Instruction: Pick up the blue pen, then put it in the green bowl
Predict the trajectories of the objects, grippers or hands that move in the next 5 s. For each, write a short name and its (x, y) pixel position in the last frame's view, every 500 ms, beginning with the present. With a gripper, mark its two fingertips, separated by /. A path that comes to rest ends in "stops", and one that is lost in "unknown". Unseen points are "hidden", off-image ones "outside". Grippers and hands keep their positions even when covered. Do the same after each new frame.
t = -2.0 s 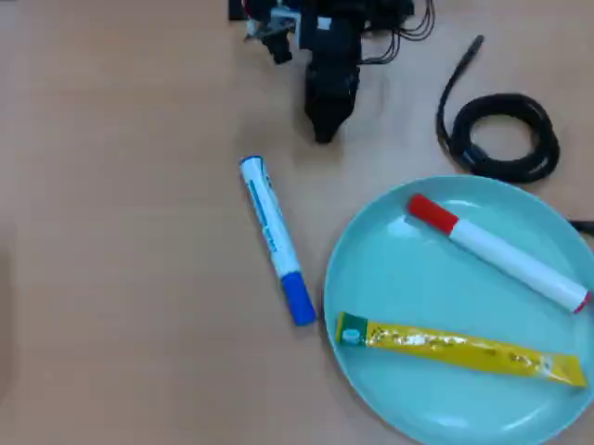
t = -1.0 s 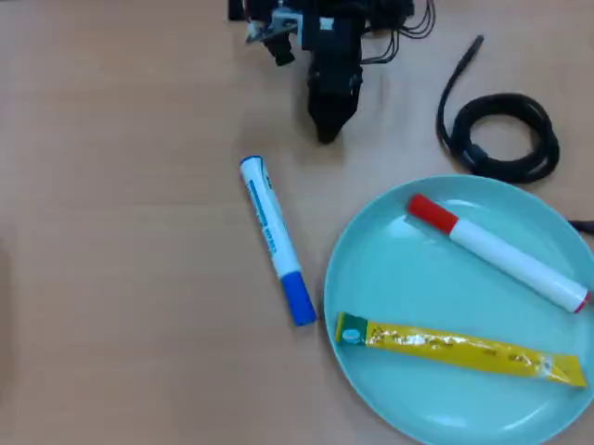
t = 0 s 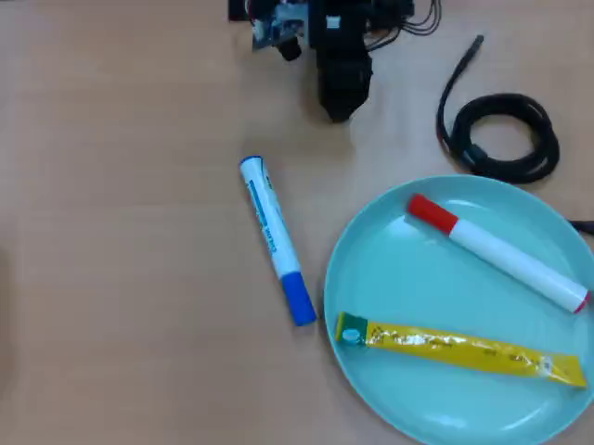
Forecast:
gripper: (339, 115)/(339, 115) (356, 107)/(356, 107) (371, 108)/(371, 108) (384, 96)/(384, 96) (382, 47)/(382, 47) (365, 96)/(365, 96) (300, 155)/(300, 155) (260, 197)/(276, 184) (245, 200)/(271, 191) (234, 212)/(285, 193) (236, 228)/(289, 207)

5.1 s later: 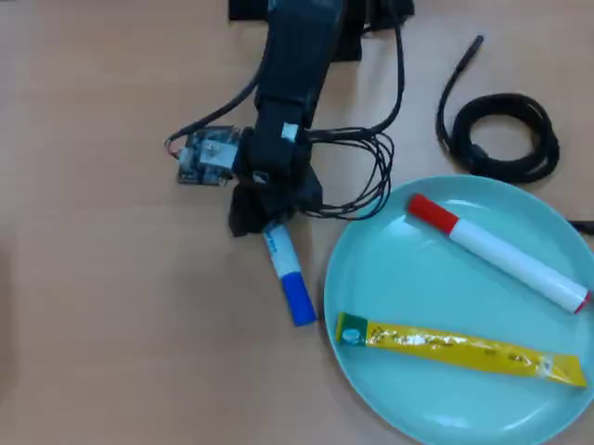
blue and white marker pen: (278, 241) (277, 240) (277, 239) (278, 229) (280, 210) (303, 202) (356, 199) (416, 201) (479, 206) (484, 250) (475, 271)
gripper: (235, 231)/(289, 210) (250, 235)/(283, 223) (269, 228)/(274, 227) (264, 222)/(268, 221) (270, 184)/(275, 184) (274, 205)/(279, 204) (324, 207)/(328, 205) (400, 235)/(403, 232) (469, 251)/(470, 248) (461, 294)/(462, 291) (451, 311)/(452, 307)

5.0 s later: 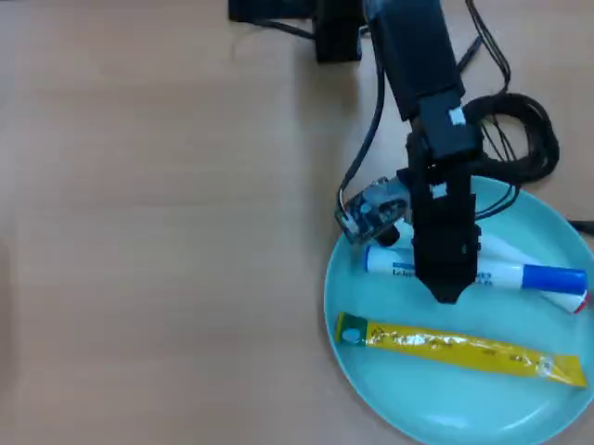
blue and white marker pen: (475, 271) (471, 282) (450, 316) (452, 301) (456, 292) stops
gripper: (451, 311)/(452, 307) (454, 322)/(456, 313) (451, 347)/(457, 306) (450, 343)/(456, 295) (507, 264)/(497, 216) (488, 169)/(449, 141) (357, 185)/(349, 149) (339, 174)/(334, 145) (339, 159)/(331, 135) stops

